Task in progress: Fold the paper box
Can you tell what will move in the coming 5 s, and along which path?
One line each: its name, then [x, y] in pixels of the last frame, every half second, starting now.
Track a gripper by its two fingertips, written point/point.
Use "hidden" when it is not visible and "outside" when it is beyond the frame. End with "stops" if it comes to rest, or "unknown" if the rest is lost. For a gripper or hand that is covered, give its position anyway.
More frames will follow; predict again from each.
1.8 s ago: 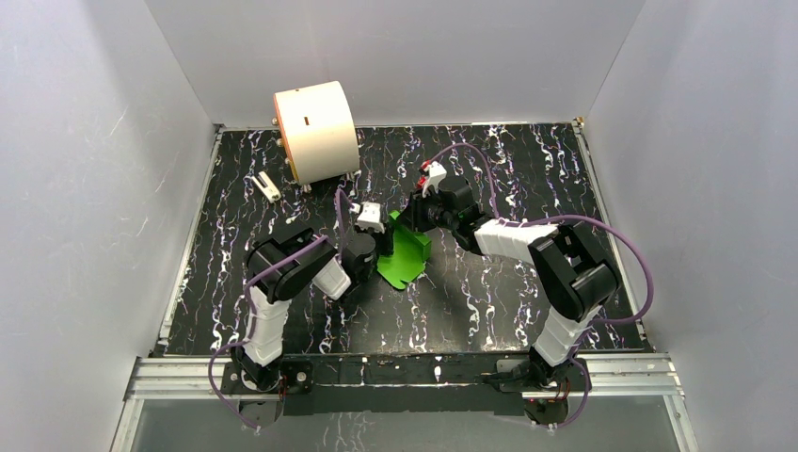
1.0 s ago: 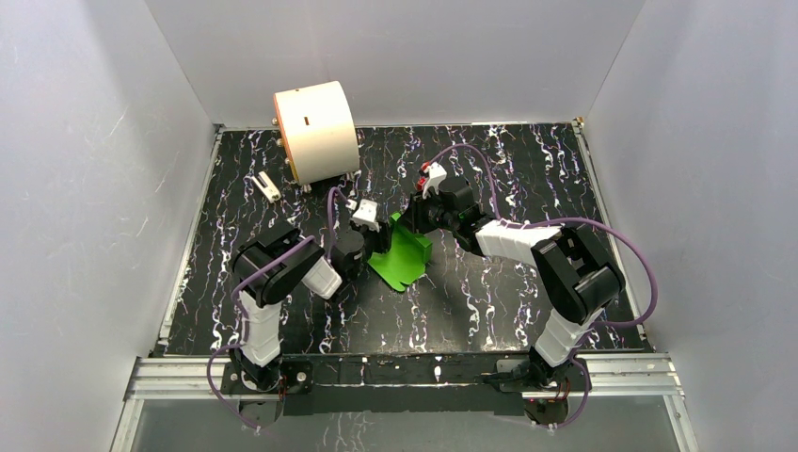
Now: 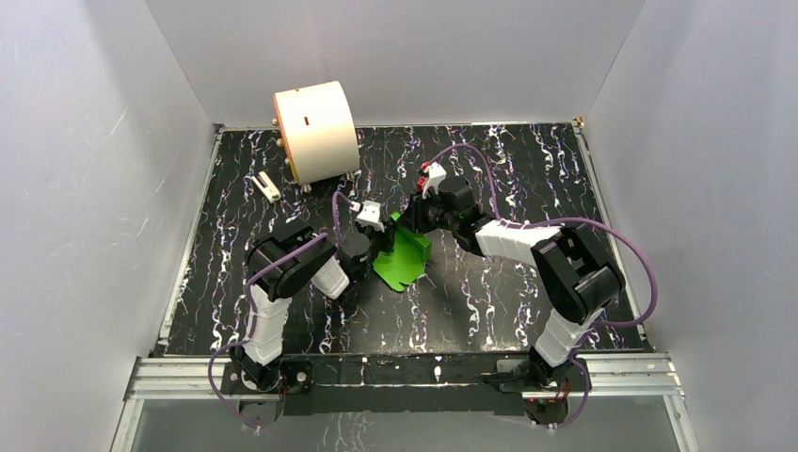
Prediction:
robot's left gripper: [390, 218]/[395, 219] [388, 217]/[391, 218] [375, 220]/[388, 223] [366, 219]/[381, 222] [371, 215]/[387, 219] [376, 213]/[392, 218] [382, 211]/[396, 215] [385, 214]/[396, 218] [368, 207]/[388, 211] [344, 238]/[372, 230] [341, 269]/[369, 258]
robot's right gripper: [399, 220]/[405, 218] [398, 220]/[404, 217] [398, 221]/[404, 219] [397, 221]/[406, 217] [398, 214]/[409, 210] [398, 211]/[407, 209] [399, 209]/[404, 208] [400, 208]/[404, 207] [404, 216]/[416, 212] [404, 218]/[423, 212] [406, 238]/[425, 234]

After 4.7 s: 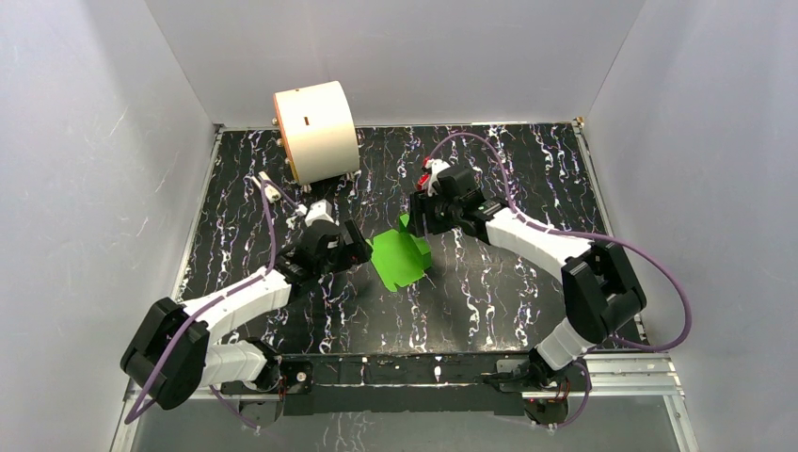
robot's left gripper: [341, 257]/[370, 247] [340, 273]/[369, 262] [338, 273]/[367, 262] [350, 254]/[378, 244] [353, 252]/[383, 245] [365, 253]/[384, 249] [380, 241]/[382, 241] [400, 227]/[402, 229] [404, 239]/[405, 242] [388, 226]/[398, 243] [342, 235]/[366, 250]
robot's right gripper: [407, 229]/[427, 224] [407, 242]/[421, 239] [415, 246]/[423, 246] [412, 264]/[423, 269] [415, 262]/[431, 269] [416, 263]/[432, 269] [416, 261]/[434, 265] [430, 242]/[458, 232] [435, 250]/[463, 231] [434, 262]/[456, 240] [438, 240]/[455, 216]

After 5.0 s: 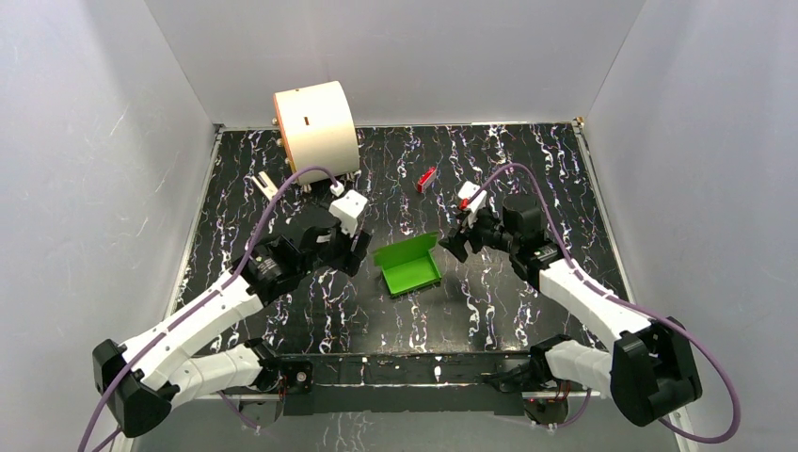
robot's left gripper: [342, 236]/[365, 251] [342, 242]/[366, 256] [348, 247]/[368, 259] [357, 249]/[374, 260] [362, 248]/[375, 256] [363, 250]/[374, 258] [367, 248]/[377, 255] [372, 252]/[377, 257] [376, 253]/[378, 254] [376, 247]/[378, 248] [372, 235]/[373, 235]
robot's right gripper: [438, 241]/[454, 216] [434, 245]/[441, 220] [431, 238]/[434, 224] [430, 237]/[431, 230] [430, 237]/[430, 233] [431, 238]/[432, 232] [432, 238]/[433, 235] [433, 238]/[433, 235] [434, 238]/[434, 236] [434, 239]/[434, 239] [429, 228]/[429, 228]

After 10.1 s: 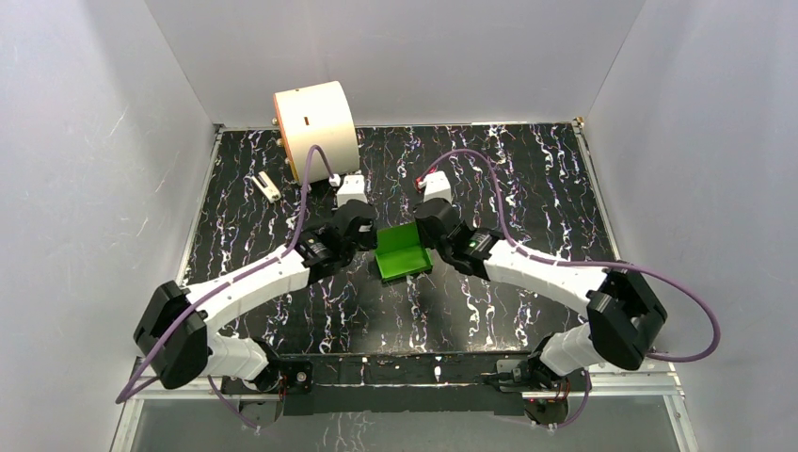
robot's left gripper: [361, 228]/[372, 228] [346, 233]/[367, 238] [353, 237]/[373, 246] [356, 238]/[370, 245] [364, 241]/[371, 245] [362, 243]/[369, 249] [358, 245]/[366, 250] [361, 247]/[363, 248] [364, 247]/[368, 249] [366, 249]/[368, 250] [370, 245]/[372, 245]
robot's right gripper: [424, 226]/[436, 223] [432, 234]/[445, 221] [427, 243]/[433, 230] [425, 235]/[430, 224] [419, 232]/[421, 226] [417, 234]/[419, 224] [419, 238]/[420, 233] [420, 237]/[420, 237] [422, 238]/[422, 238] [423, 235]/[423, 235] [424, 229]/[424, 229]

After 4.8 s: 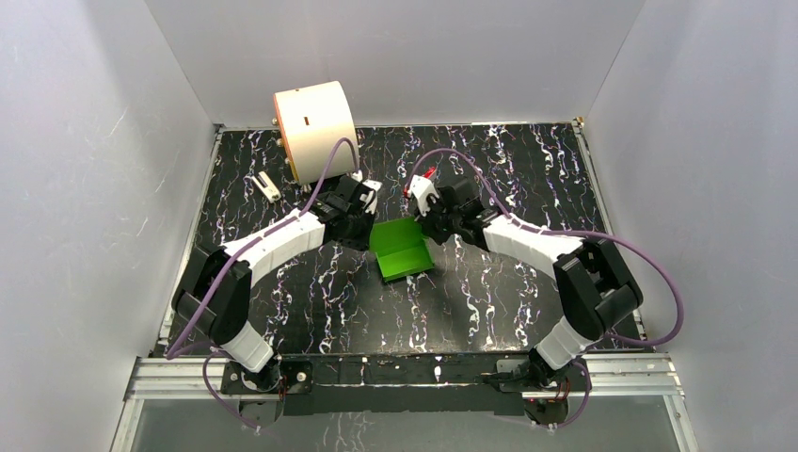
robot's left gripper: [367, 247]/[369, 247] [368, 243]/[374, 244] [361, 239]/[368, 243] [364, 239]/[367, 241] [367, 239]/[371, 241] [370, 240]/[374, 242] [372, 237]/[374, 239] [373, 238]/[379, 242] [375, 237]/[381, 243] [371, 233]/[376, 240] [367, 231]/[372, 237]

